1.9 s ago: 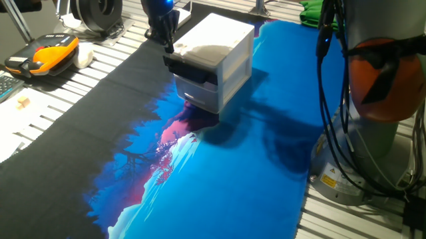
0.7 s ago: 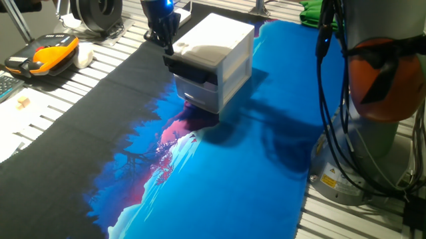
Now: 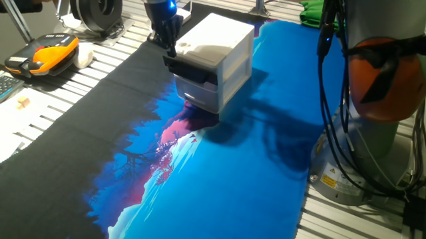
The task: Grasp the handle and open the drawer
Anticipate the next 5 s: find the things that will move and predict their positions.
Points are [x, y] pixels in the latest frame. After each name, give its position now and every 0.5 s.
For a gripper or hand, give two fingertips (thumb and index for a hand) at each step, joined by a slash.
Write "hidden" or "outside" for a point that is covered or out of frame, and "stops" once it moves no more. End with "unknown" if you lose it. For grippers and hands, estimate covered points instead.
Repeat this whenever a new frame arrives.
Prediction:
gripper: [172, 55]/[172, 55] [173, 59]/[173, 59] [173, 60]/[173, 60] [172, 62]/[174, 60] [172, 62]/[174, 60] [170, 65]/[176, 60] [172, 66]/[174, 64] [170, 68]/[176, 62] [171, 69]/[175, 66] [174, 70]/[178, 67] [175, 72]/[180, 68]

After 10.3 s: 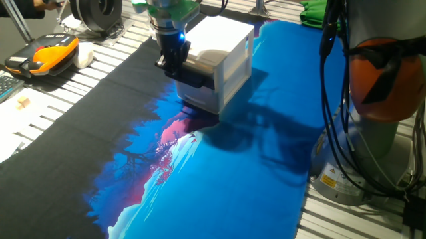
white drawer with black handle: [209, 59] [208, 60] [206, 62] [205, 63] [203, 65] [202, 67] [200, 69] [197, 71] [195, 73] [192, 75] [189, 77]
human hand: [57, 1]/[63, 5] [56, 1]/[62, 5] [55, 2]/[61, 7] [54, 2]/[61, 7] [52, 2]/[60, 8] [51, 2]/[60, 8] [50, 2]/[59, 10] [48, 2]/[58, 10] [45, 3]/[56, 11] [42, 3]/[54, 11] [41, 4]/[53, 12]
gripper: [176, 77]/[177, 76] [174, 78]/[175, 77] [172, 82]/[173, 81] [171, 82]/[172, 81] [168, 86]/[170, 85] [166, 87]/[167, 85] [163, 89]/[165, 88] [160, 93]/[162, 92] [158, 96]/[159, 95] [153, 97]/[154, 96] [148, 100]/[149, 99]

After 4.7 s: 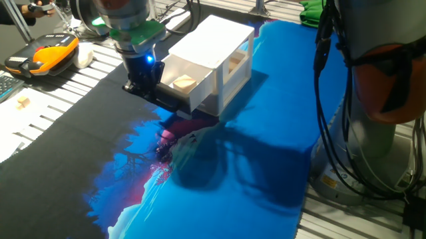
white drawer with black handle: [190, 76] [189, 78] [187, 79] [186, 81] [185, 82] stops
gripper: [151, 98]/[152, 97] [147, 101]/[148, 100] [145, 102]/[147, 101] [143, 106]/[145, 104] [142, 109]/[143, 108] [142, 110]/[143, 108] [140, 111]/[141, 110] stops

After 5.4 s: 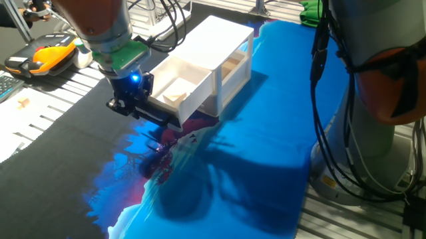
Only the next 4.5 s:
gripper: [136, 115]/[144, 108] [134, 114]/[142, 107] [134, 108]/[140, 104] [138, 103]/[138, 103] [139, 101]/[139, 101] stops

